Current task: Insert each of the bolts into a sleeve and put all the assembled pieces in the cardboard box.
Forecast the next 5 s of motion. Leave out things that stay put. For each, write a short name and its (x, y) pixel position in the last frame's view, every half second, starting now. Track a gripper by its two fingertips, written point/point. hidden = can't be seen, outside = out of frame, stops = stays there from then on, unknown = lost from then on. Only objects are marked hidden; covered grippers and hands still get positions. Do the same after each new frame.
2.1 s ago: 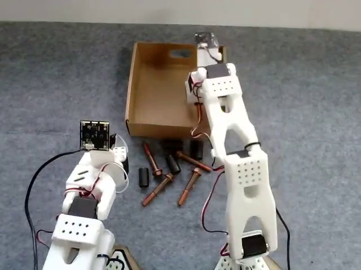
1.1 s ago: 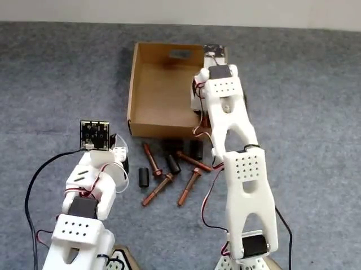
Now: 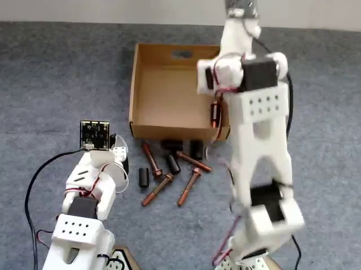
left gripper: (113, 135)/(119, 136) (82, 134)/(88, 134) (64, 129)/(69, 129) (57, 128)/(61, 128) (57, 128)/(61, 128) (57, 128)/(61, 128) (92, 134)/(102, 136) (122, 145)/(136, 149) (144, 162)/(161, 171) (151, 169)/(166, 180) (153, 174)/(167, 185)
right gripper: (209, 93)/(227, 91) (168, 159)/(182, 152) (148, 173)/(162, 166) (139, 179)/(151, 174) (140, 179)/(151, 174) (143, 178)/(153, 173) (196, 165)/(207, 162) (229, 157)/(240, 156) (232, 156)/(244, 156) stops

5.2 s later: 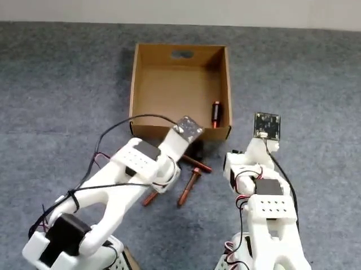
black sleeve: hidden hidden hidden hidden hidden (217, 134) (217, 121) hidden hidden hidden hidden
copper bolt: (157, 190) (157, 190) (156, 190) hidden hidden (150, 116) (149, 88) (175, 87) (201, 85) (221, 85) (220, 89)
left gripper: (153, 176)/(168, 187) (156, 179)/(165, 186) (159, 179)/(166, 184) (164, 173)/(170, 177) (159, 146)/(168, 150) (147, 107)/(161, 111) (142, 85)/(160, 85) (168, 83)/(185, 84) (195, 82)/(210, 84) (216, 82)/(231, 84) (215, 86)/(230, 88)
right gripper: (233, 155)/(244, 156) (233, 155)/(244, 156) (233, 156)/(244, 157) (233, 157)/(244, 158) (223, 149)/(235, 149) (210, 134)/(225, 132) (209, 121)/(225, 120) stops

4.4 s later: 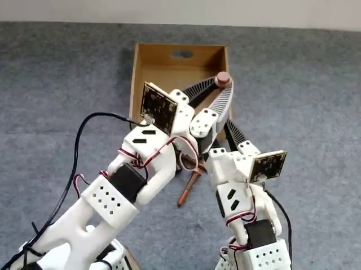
black sleeve: hidden hidden hidden hidden hidden hidden hidden (214, 124) (213, 126) (217, 120) (202, 86)
copper bolt: (221, 84) (220, 88) (219, 93) (218, 98) (217, 105) (214, 110) (212, 115) (214, 121) (214, 123) (217, 118) (202, 87)
left gripper: (216, 81)/(231, 83) (216, 85)/(230, 88) (215, 89)/(229, 92) (214, 93)/(228, 97) (215, 101)/(227, 105) (210, 105)/(224, 110) (203, 108)/(217, 114) (182, 111)/(195, 116) (141, 118)/(150, 120) (125, 141)/(130, 142) (125, 142)/(130, 143)
right gripper: (212, 121)/(227, 119) (211, 121)/(226, 120) (210, 122)/(226, 120) (210, 122)/(225, 121) (211, 123)/(226, 121) (209, 123)/(224, 122) (207, 124)/(222, 122) (207, 124)/(221, 122) (206, 125)/(221, 123) (210, 119)/(226, 118) (195, 87)/(210, 84)

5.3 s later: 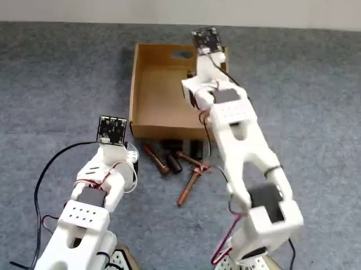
black sleeve: (193, 82) (202, 94) (205, 108) (206, 110) (207, 111) (207, 113) (207, 113) hidden hidden (207, 113) (207, 113)
copper bolt: (194, 86) (202, 100) (205, 114) (206, 114) (207, 115) (207, 115) (207, 115) hidden hidden (207, 115) (207, 115)
left gripper: (125, 142)/(130, 143) (127, 145)/(133, 146) (127, 145)/(133, 146) (127, 145)/(133, 146) (127, 145)/(133, 146) (127, 145)/(133, 146) (127, 145)/(133, 146) (124, 143)/(130, 144) (114, 142)/(120, 143) (108, 141)/(115, 142) (108, 141)/(115, 142)
right gripper: (188, 84)/(200, 81) (197, 95)/(208, 93) (200, 109)/(211, 107) (201, 111)/(212, 110) (200, 111)/(213, 110) (199, 106)/(214, 105) (206, 80)/(223, 80) (182, 125)/(199, 119) (173, 151)/(188, 144) (168, 166)/(180, 160) (177, 168)/(187, 163)

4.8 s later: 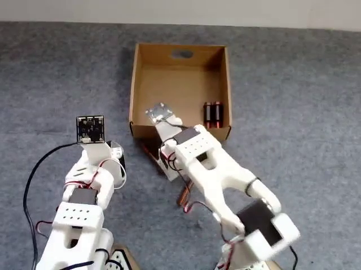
left gripper: (108, 141)/(115, 142) (109, 141)/(115, 142) (109, 141)/(115, 142) (109, 141)/(116, 142) (114, 142)/(121, 143) (125, 148)/(142, 152) (137, 144)/(147, 157) (150, 147)/(147, 163) (154, 154)/(151, 166) (156, 159)/(154, 167) (155, 163)/(154, 171)
right gripper: (169, 166)/(179, 160) (189, 172)/(199, 168) (209, 179)/(219, 175) (229, 185)/(240, 182) (235, 168)/(246, 168) (231, 154)/(244, 155) stops

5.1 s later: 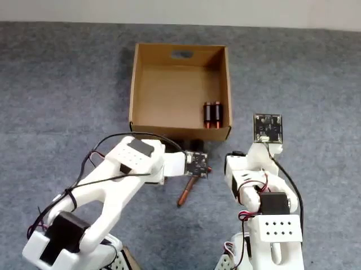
black sleeve: (237, 158) (237, 158) (237, 158) (240, 158) (243, 158) (244, 158) (244, 158) (244, 158) (244, 158) (242, 152) (218, 145)
left gripper: (155, 164)/(153, 172) (152, 167)/(150, 175) (151, 161)/(149, 171) (152, 163)/(149, 174) (153, 166)/(149, 176) (148, 166)/(149, 177) (137, 168)/(148, 180) (134, 172)/(146, 181) (137, 173)/(146, 180) (140, 161)/(147, 166) (134, 121)/(145, 125)
right gripper: (231, 155)/(244, 156) (231, 155)/(244, 156) (231, 155)/(244, 156) (234, 155)/(247, 156) (236, 155)/(249, 156) (238, 155)/(251, 156) (238, 155)/(251, 156) (238, 155)/(251, 156) (238, 155)/(251, 156) (235, 150)/(249, 150) (211, 143)/(226, 142)

